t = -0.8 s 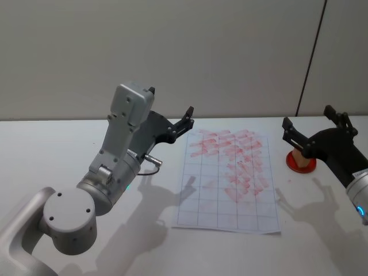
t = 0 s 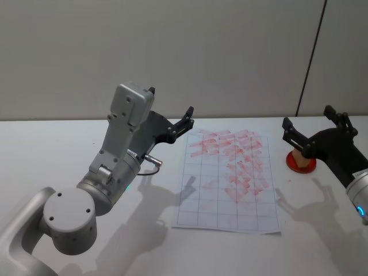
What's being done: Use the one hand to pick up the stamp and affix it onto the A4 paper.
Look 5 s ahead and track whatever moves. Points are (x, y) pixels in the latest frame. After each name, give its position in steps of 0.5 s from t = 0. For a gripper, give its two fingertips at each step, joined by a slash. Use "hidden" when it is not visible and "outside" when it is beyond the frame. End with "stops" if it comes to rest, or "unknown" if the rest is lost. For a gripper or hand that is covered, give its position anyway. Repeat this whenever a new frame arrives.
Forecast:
wooden stamp: (301, 156) (301, 156) (301, 156) (301, 156) (301, 156) (301, 156) (301, 156) (302, 157) (305, 157) (305, 146) (297, 122)
robot's right gripper: (285, 123)/(324, 111) (283, 122)/(323, 112) (292, 125)/(331, 118) (297, 132)/(334, 127) (296, 140)/(332, 136) (296, 146)/(331, 143) (294, 152)/(319, 150) (299, 157)/(309, 156) (300, 159)/(308, 159) (301, 145)/(308, 144) (292, 117)/(300, 116)

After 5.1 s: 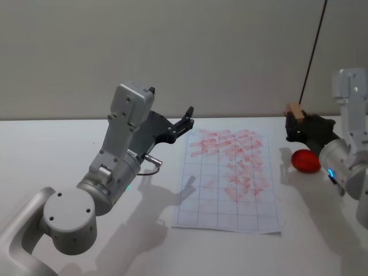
wooden stamp: (295, 117) (266, 133) (248, 156) (240, 173) (239, 182) (239, 183) (244, 173) (258, 142) (273, 111) (308, 124) (315, 140)
robot's right gripper: (287, 116)/(295, 115) (260, 135)/(268, 133) (241, 162)/(248, 159) (236, 178)/(243, 174) (236, 187)/(243, 183) (237, 190)/(244, 186) (234, 175)/(241, 172) (236, 125)/(244, 122) (270, 111)/(278, 109) (305, 126)/(314, 125) (312, 143)/(320, 142)

